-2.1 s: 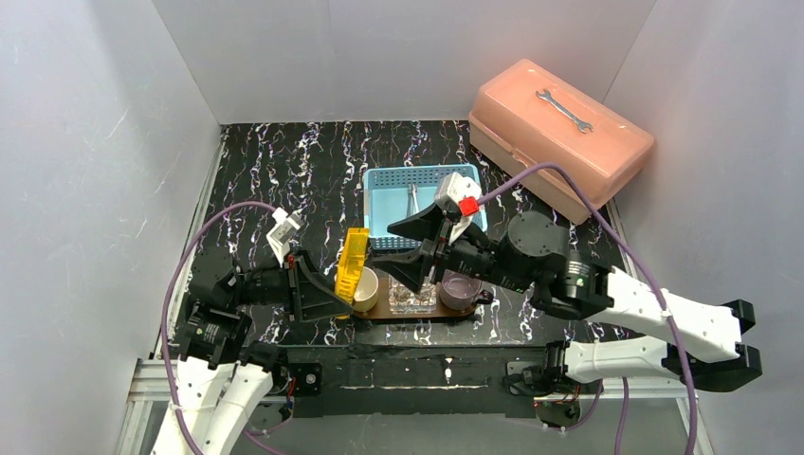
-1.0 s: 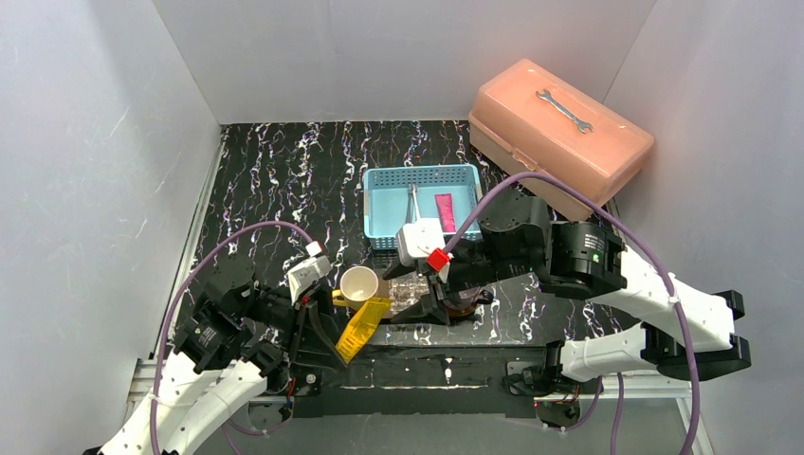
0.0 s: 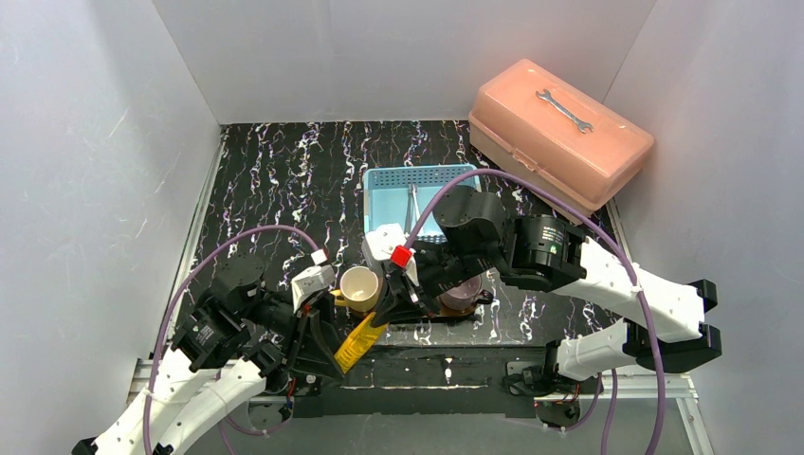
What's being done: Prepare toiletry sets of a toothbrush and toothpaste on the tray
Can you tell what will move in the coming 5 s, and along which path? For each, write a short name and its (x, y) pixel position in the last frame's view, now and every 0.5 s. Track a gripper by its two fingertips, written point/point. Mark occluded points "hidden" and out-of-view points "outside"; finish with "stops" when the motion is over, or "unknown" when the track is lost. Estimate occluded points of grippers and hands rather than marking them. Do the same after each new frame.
yellow toothpaste tube: (361, 342) (363, 335) (364, 322) (361, 313) (363, 308) (376, 295) (395, 271) (402, 261) stops
robot's left gripper: (351, 368)/(345, 376) (361, 339)/(350, 369) (356, 301)/(364, 330) (365, 303)/(368, 322) (365, 303)/(367, 334) (339, 280)/(359, 309) (325, 278)/(351, 301) stops
robot's right gripper: (369, 322)/(369, 322) (374, 320)/(374, 320) (377, 302)/(377, 302) (368, 296)/(368, 296) (365, 292)/(365, 292) (387, 276)/(387, 276) (400, 255)/(400, 255) (404, 248)/(404, 248) (402, 252)/(402, 252) stops

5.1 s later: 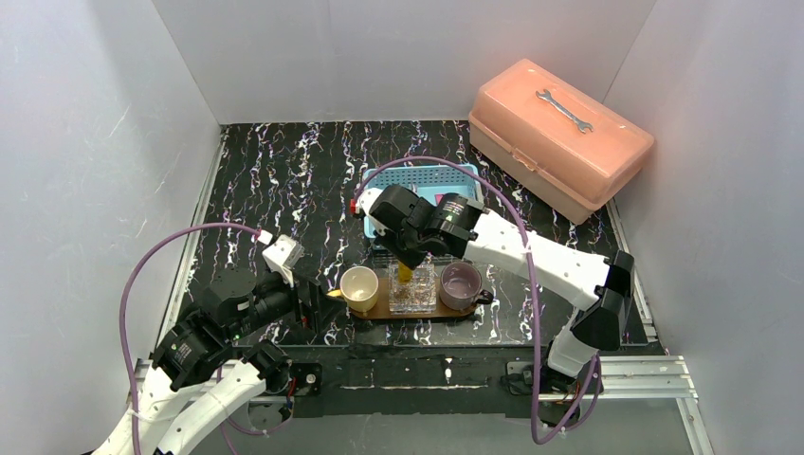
pink toothpaste tube: (445, 212) (445, 212) (445, 212) (445, 212) (445, 212) (445, 212) (445, 212) (445, 212) (447, 212) (449, 195) (450, 172)
robot's right gripper: (404, 255)/(404, 255) (400, 260)/(400, 260) (400, 263)/(400, 263) (396, 266)/(405, 253) (392, 234)/(406, 219) (415, 194)/(435, 182) (433, 197)/(455, 188) (436, 211)/(457, 204) (440, 220)/(459, 214) (446, 217)/(451, 215) (449, 188)/(454, 187)

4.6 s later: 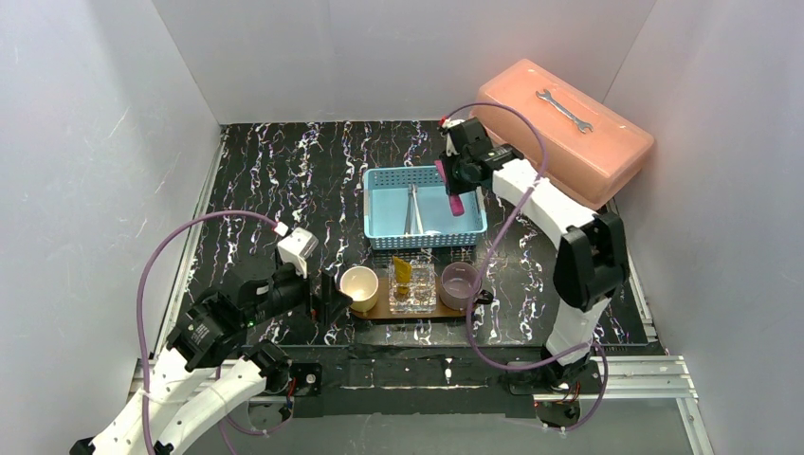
pink toothpaste tube: (450, 187) (450, 167) (415, 180) (387, 196) (361, 211) (340, 224) (343, 228) (357, 242) (360, 252) (362, 264) (368, 271)
robot's left gripper: (325, 278)/(353, 299) (337, 268)/(363, 287) (358, 259)/(377, 276) (371, 256)/(382, 269) (369, 254)/(376, 266) (368, 262)/(369, 266) (370, 267)/(371, 271) (376, 281)/(379, 285) (363, 290)/(367, 296) (354, 297)/(358, 304) (353, 298)/(357, 306)
robot's right gripper: (449, 189)/(454, 188) (446, 168)/(451, 168) (407, 183)/(410, 182) (362, 220)/(363, 218) (340, 236)/(342, 233) (335, 235)/(337, 233) (333, 243)/(340, 234) (360, 243)/(376, 227) (383, 229)/(407, 217) (375, 235)/(398, 227) (370, 241)/(387, 238)

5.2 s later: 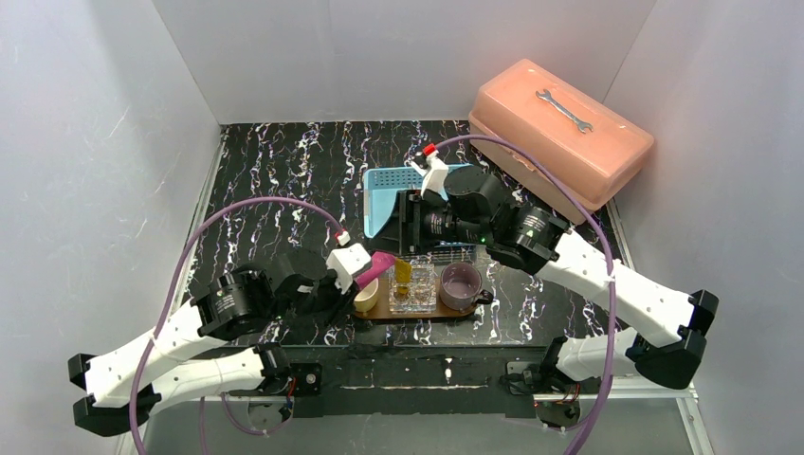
pink toothpaste tube: (372, 271) (373, 271) (373, 268) (372, 267) (370, 266) (368, 266) (363, 279) (394, 268) (425, 253) (439, 257) (432, 260)
robot's left gripper: (353, 297)/(357, 305) (348, 293)/(353, 301) (347, 292)/(352, 300) (347, 292)/(352, 301) (346, 292)/(351, 300) (345, 293)/(350, 301) (346, 284)/(365, 311) (346, 279)/(372, 309) (337, 270)/(369, 294) (321, 267)/(355, 279) (316, 268)/(350, 278)
robot's right gripper: (369, 242)/(385, 240) (373, 248)/(390, 247) (381, 251)/(399, 249) (371, 255)/(385, 254) (366, 261)/(375, 262) (367, 260)/(368, 260) (380, 263)/(380, 263) (413, 247)/(413, 247) (441, 240)/(442, 239) (438, 246)/(438, 246) (429, 248)/(430, 248)

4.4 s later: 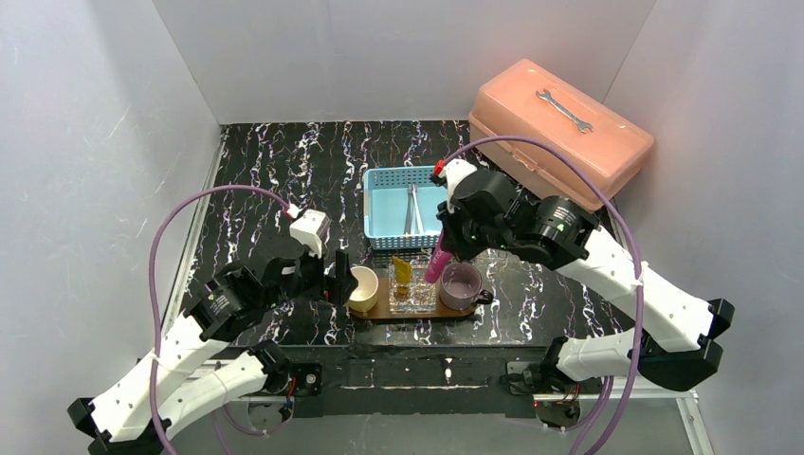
pink toothpaste tube: (440, 256) (433, 259) (427, 262) (421, 265) (420, 270) stops
robot's right gripper: (443, 243)/(444, 242) (431, 249)/(432, 248) (425, 247)/(425, 247) (422, 250)/(423, 250) (422, 256)/(423, 255) (420, 264)/(420, 264) (417, 266)/(420, 264) (415, 266)/(423, 261) (408, 234)/(422, 225) (405, 210)/(421, 201) (411, 200)/(427, 193)

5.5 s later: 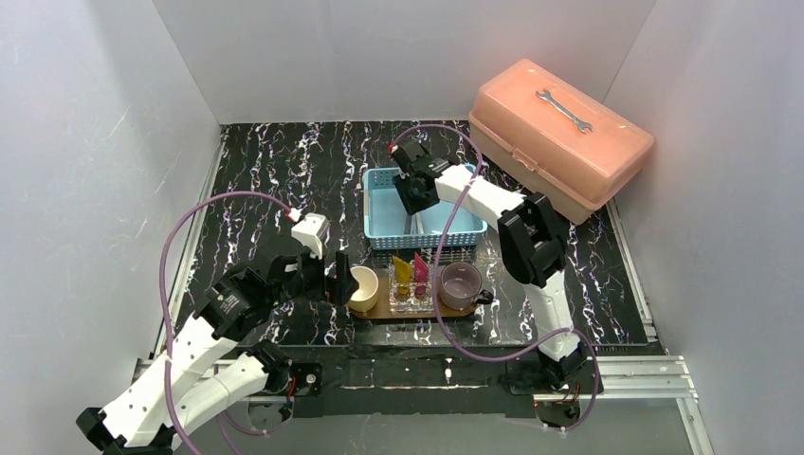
white toothbrush: (417, 210) (418, 210) (420, 210) (421, 205) (418, 190) (414, 174) (405, 175) (393, 180) (384, 184) (379, 194) (373, 207)
robot's left gripper: (326, 271)/(358, 284) (326, 273)/(358, 286) (326, 273)/(358, 285) (326, 273)/(359, 285) (328, 268)/(360, 281) (344, 250)/(376, 262) (374, 239)/(398, 249) (393, 233)/(407, 243) (402, 236)/(405, 239) (401, 242)/(402, 243) (384, 261)/(385, 261)
robot's right gripper: (411, 211)/(424, 206) (414, 215)/(423, 211) (417, 212)/(419, 211) (419, 199)/(421, 198) (421, 181)/(423, 181) (412, 168)/(414, 167) (396, 177)/(397, 176) (382, 182)/(383, 182) (376, 191)/(376, 191) (374, 196)/(374, 194) (377, 198)/(387, 192)

